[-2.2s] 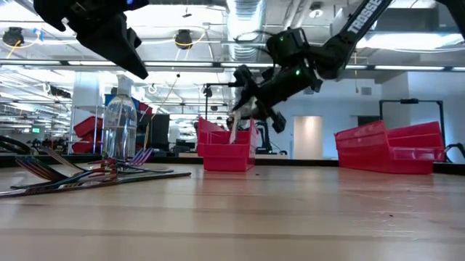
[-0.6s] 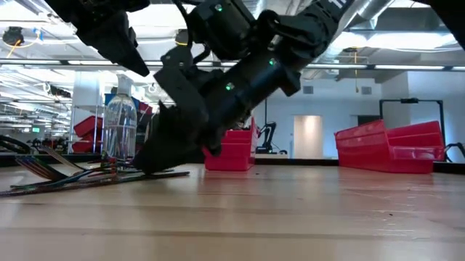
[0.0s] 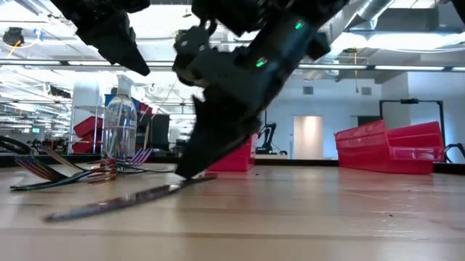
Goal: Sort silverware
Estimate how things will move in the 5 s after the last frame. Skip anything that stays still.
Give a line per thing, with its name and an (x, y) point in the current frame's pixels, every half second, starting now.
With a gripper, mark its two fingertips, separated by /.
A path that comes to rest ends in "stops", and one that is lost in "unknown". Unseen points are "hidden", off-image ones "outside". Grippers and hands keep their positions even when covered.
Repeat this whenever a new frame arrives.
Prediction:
iridescent table knife: (129, 199) (400, 207) (427, 199) (422, 199) (389, 193) (383, 196) (379, 196) (384, 192) (389, 189) stops
left gripper: (145, 75)/(150, 72) (170, 68)/(174, 63) (324, 94)/(330, 87) (421, 185)/(430, 176) (398, 197)/(407, 190) (393, 200)/(402, 192) (392, 201)/(401, 193) (367, 193)/(376, 188) (350, 184)/(357, 180) (345, 177)/(352, 173) (347, 182)/(354, 179)
right gripper: (176, 173)/(187, 179) (327, 171)/(340, 174) (408, 144)/(413, 148) (425, 154)/(432, 158) (456, 182)/(459, 184) (430, 178)/(437, 180) (398, 173)/(407, 176) (430, 183)/(437, 186) (460, 190)/(464, 194) (463, 191)/(464, 195) (455, 191)/(462, 195)

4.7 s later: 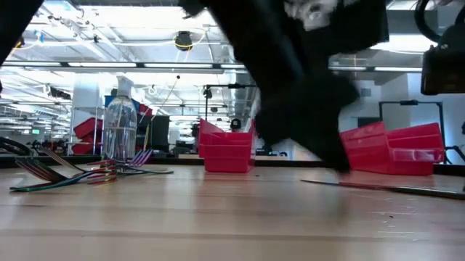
iridescent table knife: (389, 188) (391, 188) (400, 190) stops
left gripper: (343, 174)/(349, 170) (350, 188)/(357, 184) (344, 186)/(352, 182) (349, 155)/(357, 149) (329, 167)/(338, 160) (307, 178)/(319, 170) (329, 167)/(340, 159) (330, 175)/(340, 167) (336, 177)/(345, 167) (341, 178)/(350, 167) (341, 178)/(350, 167)
right gripper: (464, 191)/(464, 195) (450, 191)/(461, 194) (446, 193)/(458, 196) (431, 156)/(440, 161) (390, 151)/(398, 161) (360, 149)/(363, 161) (361, 169)/(366, 176) (357, 167)/(363, 174) (361, 170)/(367, 178) (363, 173)/(369, 181) (359, 172)/(365, 179)

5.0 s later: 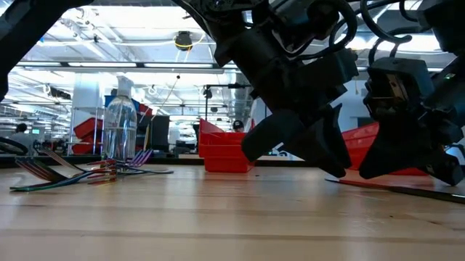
iridescent table knife: (400, 190) (400, 190) (400, 189) (400, 189) (400, 188) (390, 183) (333, 126) (257, 94) (229, 116) hidden hidden
left gripper: (341, 178)/(350, 167) (345, 175)/(354, 163) (344, 177)/(353, 167) (343, 183)/(355, 174) (349, 183)/(365, 174) (344, 183)/(354, 177) (300, 114)/(306, 109) (243, 66)/(249, 64) (225, 89)/(231, 88) (213, 96)/(218, 95) (183, 91)/(189, 90)
right gripper: (359, 172)/(365, 179) (361, 175)/(369, 181) (362, 178)/(373, 183) (362, 178)/(374, 183) (364, 177)/(377, 183) (379, 163)/(388, 169) (381, 104)/(386, 111) (378, 95)/(383, 102) (381, 118)/(386, 125) (378, 126)/(383, 133) (371, 132)/(376, 138)

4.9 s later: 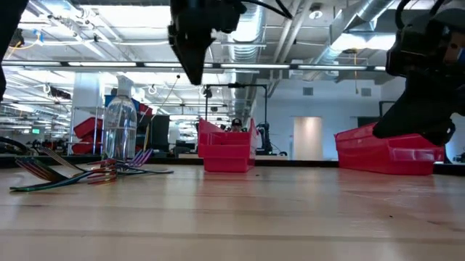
iridescent fork: (121, 162) (121, 162) (121, 162) (114, 165) (113, 165) (133, 138) hidden hidden hidden hidden hidden
iridescent fork: (68, 179) (68, 179) (68, 179) (73, 175) (81, 170) (90, 167) (94, 167) stops
left gripper: (195, 85)/(200, 84) (134, 115)/(147, 115) (115, 148)/(132, 146) (106, 165)/(125, 164) (109, 167)/(120, 166) (135, 143)/(141, 141) outside outside outside outside outside
right gripper: (373, 131)/(378, 138) (362, 133)/(368, 139) (349, 137)/(354, 143) (350, 149)/(355, 155) (357, 158)/(362, 163) (358, 159)/(363, 164) (360, 162)/(365, 167) (363, 164)/(369, 169) (364, 164)/(369, 169) (365, 166)/(370, 170) (367, 168)/(372, 173)

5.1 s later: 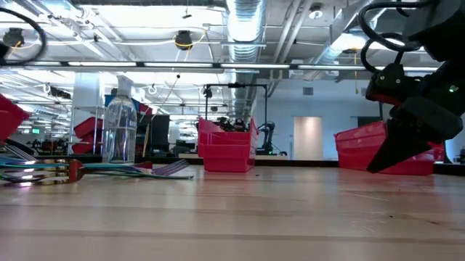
iridescent fork: (96, 170) (96, 170) (96, 170) (96, 170) (96, 170) (96, 170) (121, 169) (140, 169) (149, 169) (155, 169) (155, 169)
iridescent fork: (94, 167) (94, 167) (94, 167) (94, 167) (94, 167) (94, 167) (99, 167) (111, 167) (117, 166) (122, 166) (122, 166)
red plastic bin: (4, 118) (14, 126) (19, 133) (19, 134) (19, 134) (20, 135) (40, 132) (58, 131) (69, 134) (80, 138) (80, 138)
left gripper: outside outside (7, 86)/(14, 83) (18, 73)/(33, 73) (22, 87)/(42, 89) (26, 102)/(51, 106) (70, 117)/(82, 117) (105, 127)/(114, 127) (119, 130)/(127, 130) (128, 130)/(135, 130) (142, 80)/(146, 79)
right gripper: (367, 169)/(373, 173) (369, 171)/(374, 176) (371, 173)/(376, 178) (374, 176)/(380, 180) (376, 176)/(382, 181) (378, 177)/(384, 182) (379, 177)/(385, 182) (380, 177)/(387, 182) (381, 177)/(387, 182) (381, 177)/(387, 182) (360, 154)/(364, 159)

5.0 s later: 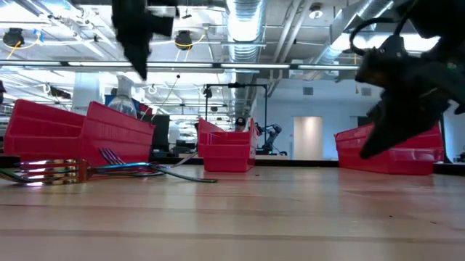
iridescent fork: (155, 169) (155, 169) (155, 169) (154, 169) (149, 169) (140, 170) stops
iridescent fork: (122, 166) (122, 166) (122, 166) (122, 165) (123, 161) (126, 164) (134, 142) (148, 85) (154, 66) (157, 57) (161, 48)
left gripper: (142, 80)/(146, 79) (108, 27)/(112, 25) (36, 23)/(43, 20) (2, 9)/(8, 7) outside outside (17, 12)/(24, 9) (55, 23)/(61, 20) (74, 38)/(80, 34) (89, 53)/(95, 50) (104, 68)/(110, 65)
right gripper: (360, 154)/(364, 159) (294, 85)/(299, 90) (180, 92)/(185, 98) (135, 146)/(143, 151) (150, 164)/(159, 169) (147, 169)/(155, 174) (152, 151)/(159, 156) (171, 96)/(176, 101) (174, 77)/(179, 83) (173, 67)/(179, 74) (172, 58)/(178, 64)

